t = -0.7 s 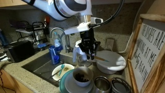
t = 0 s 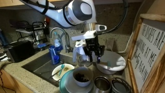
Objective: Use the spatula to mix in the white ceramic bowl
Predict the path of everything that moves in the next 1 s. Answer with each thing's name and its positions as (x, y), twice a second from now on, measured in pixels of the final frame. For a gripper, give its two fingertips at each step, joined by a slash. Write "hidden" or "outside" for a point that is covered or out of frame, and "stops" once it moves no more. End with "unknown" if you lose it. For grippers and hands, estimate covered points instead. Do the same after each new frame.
gripper: (99, 63)/(92, 62) (103, 59)/(91, 58) (94, 57)/(83, 55)

